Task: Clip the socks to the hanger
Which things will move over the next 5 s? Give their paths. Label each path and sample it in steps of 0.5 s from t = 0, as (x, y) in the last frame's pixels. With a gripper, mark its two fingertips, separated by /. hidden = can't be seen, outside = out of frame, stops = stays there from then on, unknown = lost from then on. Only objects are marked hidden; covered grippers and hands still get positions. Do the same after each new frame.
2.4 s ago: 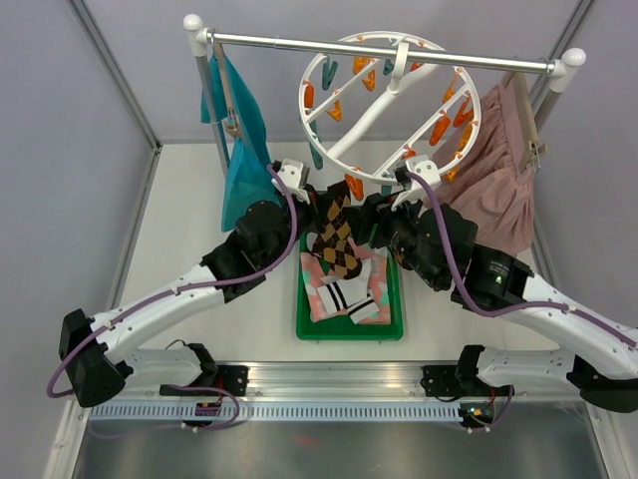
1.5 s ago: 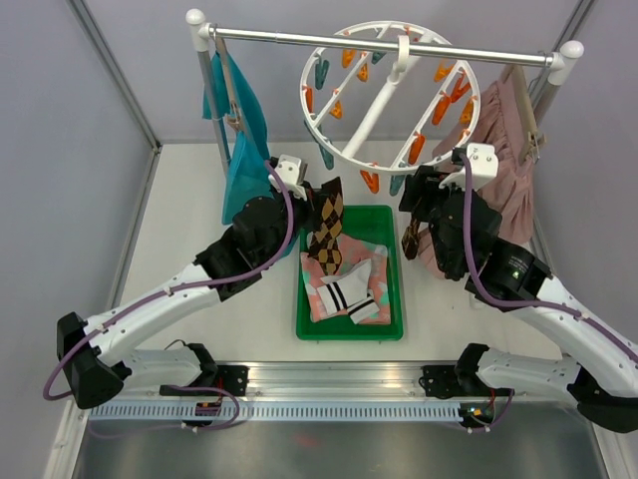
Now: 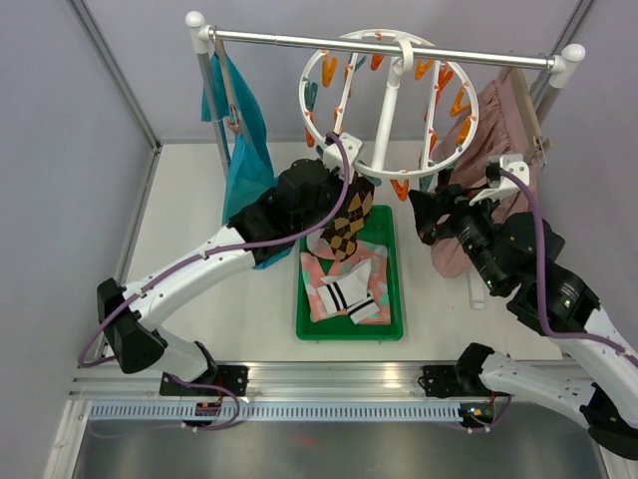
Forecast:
brown argyle sock: (348, 217) (351, 219) (352, 218) (347, 222) (337, 229) (324, 232) (298, 205) (306, 199) (315, 196) (320, 197) (327, 200)
brown argyle sock: (433, 211) (432, 212) (432, 210) (431, 211) (430, 212) (429, 213) (432, 207) (430, 211) (425, 218) (418, 227) (420, 228)
robot's left gripper: (359, 185)/(359, 185) (364, 188)/(364, 188) (365, 187)/(365, 187) (366, 188)/(366, 188) (361, 200)/(361, 200) (329, 199)/(329, 199) (295, 171)/(295, 171) (302, 150)/(302, 150) (320, 161)/(320, 161) (327, 162)/(327, 162) (333, 165)/(333, 165)
robot's right gripper: (411, 190)/(436, 187) (396, 188)/(419, 185) (407, 182)/(421, 181) (427, 178)/(434, 178) (433, 176)/(441, 176) (440, 170)/(447, 171) (446, 165)/(453, 167) (440, 167)/(449, 169) (418, 178)/(431, 176) (401, 188)/(413, 184) (389, 199)/(399, 193)

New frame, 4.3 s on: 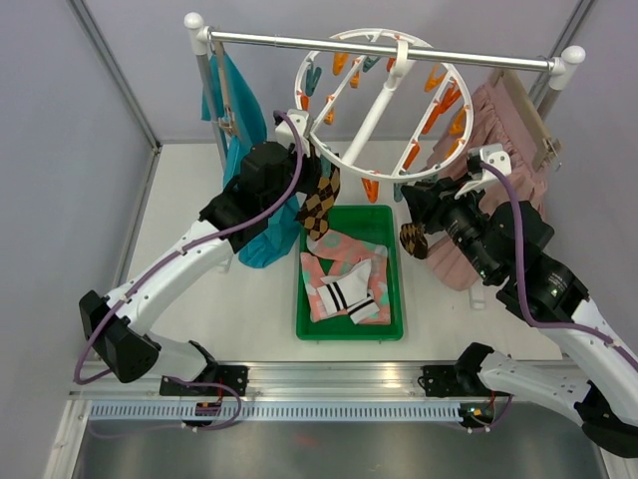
round white clip hanger: (384, 106) (384, 110) (386, 111) (391, 112) (396, 111) (400, 109) (404, 109) (405, 108) stops
brown argyle sock: (318, 196) (325, 200) (333, 202) (343, 207) (353, 209) (360, 210) (365, 211) (366, 212) stops
brown argyle sock: (419, 225) (416, 231) (428, 221) (431, 217) (440, 209) (443, 205) (443, 203) (441, 203) (442, 203) (443, 203) (446, 199)
robot's left gripper: (325, 163)/(325, 163) (331, 164)/(331, 164) (341, 169)/(341, 169) (355, 173)/(355, 173) (367, 175)/(367, 175) (376, 178)/(376, 178) (379, 177)/(379, 177) (382, 180)/(382, 180) stops
robot's right gripper: (404, 186)/(416, 183) (390, 197)/(401, 192) (390, 196)/(399, 192) (410, 191)/(423, 188) (423, 185)/(440, 183) (425, 183)/(446, 181) (419, 178)/(444, 176) (426, 172)/(445, 172) (431, 173)/(438, 173) (438, 179)/(461, 179) (435, 177)/(459, 177)

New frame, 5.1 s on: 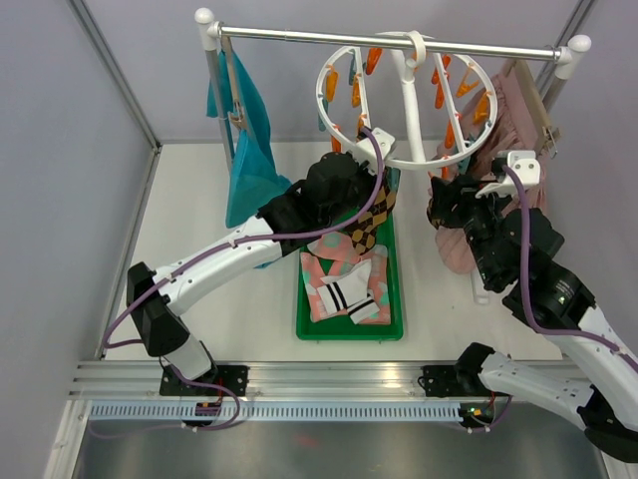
round white clip hanger: (407, 103) (406, 102) (406, 102) (406, 102) (398, 100) (387, 100) stops
brown argyle sock: (371, 210) (370, 210) (370, 210) (370, 210) (369, 223) (370, 240) (375, 236) (377, 236) (376, 233) (377, 234) (372, 229)
robot's left gripper: (385, 178)/(385, 178) (385, 177)/(385, 177) (385, 177)/(385, 177) (385, 177)/(385, 177) (371, 207)/(371, 207) (381, 220)/(381, 220) (387, 213)/(387, 213) (386, 209)/(386, 209) (384, 208)/(384, 208) (385, 205)/(385, 205) (381, 200)/(381, 200)
robot's right gripper: (434, 177)/(458, 176) (421, 173)/(445, 172) (426, 169)/(444, 168) (430, 168)/(442, 168) (427, 173)/(437, 173) (410, 177)/(419, 176) (403, 178)/(412, 177) (408, 177)/(418, 176) stops

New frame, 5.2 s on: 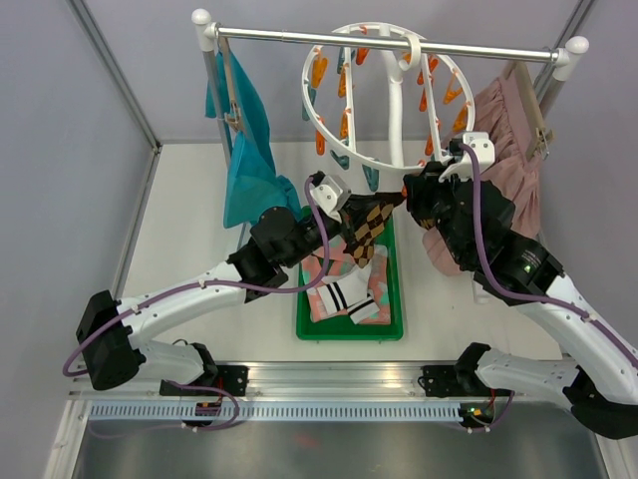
brown argyle sock: (371, 227) (372, 227) (376, 230) (378, 229) (381, 230) (384, 230) (389, 232) (392, 231) (393, 229) (395, 227) (397, 224)
robot's left gripper: (380, 197)/(380, 197) (382, 200)/(382, 200) (387, 203)/(387, 203) (387, 198)/(387, 198) (389, 199)/(389, 199) (394, 205)/(394, 205) (400, 205)/(400, 205) (403, 203)/(403, 203) (401, 201)/(401, 201) (404, 190)/(412, 198) (376, 208)/(393, 227)
robot's right gripper: (409, 176)/(418, 175) (409, 175)/(419, 175) (408, 174)/(417, 175) (411, 174)/(421, 174) (412, 173)/(422, 174) (412, 173)/(422, 174) (412, 173)/(421, 174) (412, 173)/(422, 174) (414, 173)/(424, 174) (412, 175)/(442, 178) (414, 197)/(452, 192)

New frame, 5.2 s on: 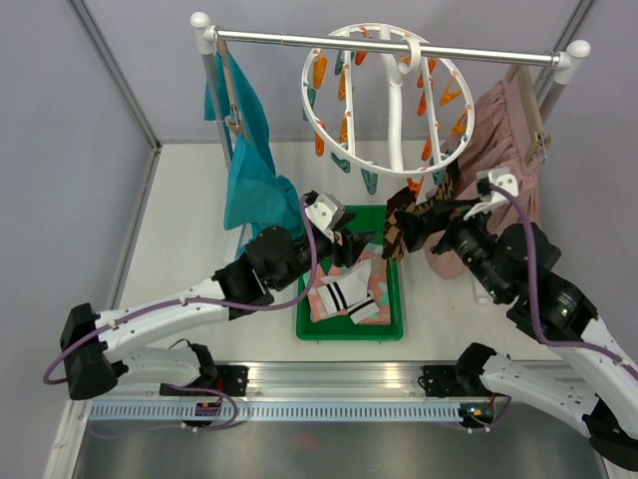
brown argyle sock: (398, 224) (397, 219) (391, 221) (384, 225) (382, 225) (387, 222) stops
brown argyle sock: (439, 197) (436, 205) stops
robot's left gripper: (357, 215)/(375, 231) (301, 266)/(320, 271) (278, 257)/(298, 257) (276, 258)/(296, 258) (276, 259)/(296, 260) (296, 252)/(318, 261) (311, 221)/(330, 251) (336, 225)/(340, 265) (349, 233)/(345, 272) (351, 240)/(345, 269) (350, 253)/(349, 257)
robot's right gripper: (397, 211)/(433, 201) (355, 283)/(376, 272) (333, 303)/(347, 293) (324, 302)/(335, 295) (331, 298)/(331, 298) (334, 270)/(334, 270) (353, 257)/(353, 257) (359, 255)/(359, 255) (358, 254)/(358, 254) (356, 251)/(356, 251) (356, 246)/(356, 246)

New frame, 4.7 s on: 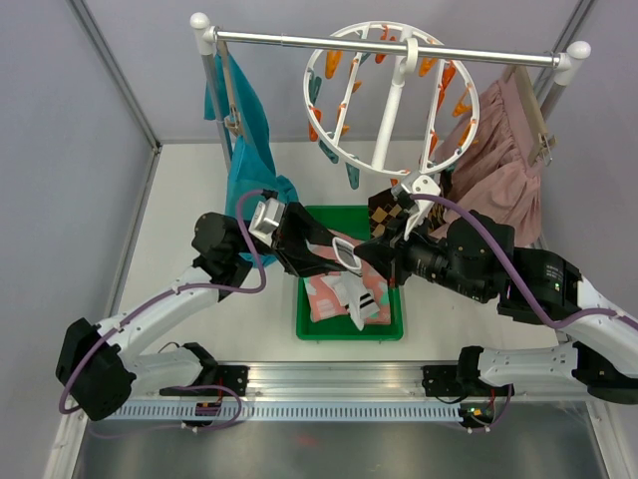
round white clip hanger: (391, 100) (391, 100) (391, 100) (391, 100) (386, 97) (382, 94) (383, 99) (388, 100) (394, 97) (399, 94) (406, 82)
brown argyle sock: (387, 222) (388, 222) (389, 224) (386, 224) (418, 210) (412, 207) (413, 216) (420, 216) (428, 212) (435, 208) hidden
brown argyle sock: (434, 208) (434, 208) (434, 208) (434, 208) hidden (431, 190) (431, 200) (435, 201) (440, 197) (444, 194) hidden
white sock with black stripes: (352, 281) (353, 278) (328, 248) (314, 243) (312, 203) (318, 180) (345, 196) (357, 204) (361, 206) stops
pink skirt: (489, 184) (489, 184) (489, 184) (489, 184) (491, 178) (488, 174) stops
robot's left gripper: (351, 245)/(347, 265) (350, 253)/(350, 253) (329, 220)/(329, 220) (317, 213)/(317, 213) (313, 171)/(313, 171) (314, 144)/(314, 144) (349, 157)/(349, 157) (369, 156)/(369, 156) (377, 159)/(377, 159) (381, 166)/(381, 166) (375, 171)/(375, 171)
robot's right gripper: (356, 248)/(356, 248) (361, 241)/(366, 238) (354, 205)/(377, 198) (369, 190)/(387, 189) (434, 169)/(452, 174) (432, 168)/(451, 171) (411, 177)/(438, 178) (401, 181)/(427, 179) (401, 178)/(421, 177) (402, 148)/(412, 147) (402, 138)/(410, 138)

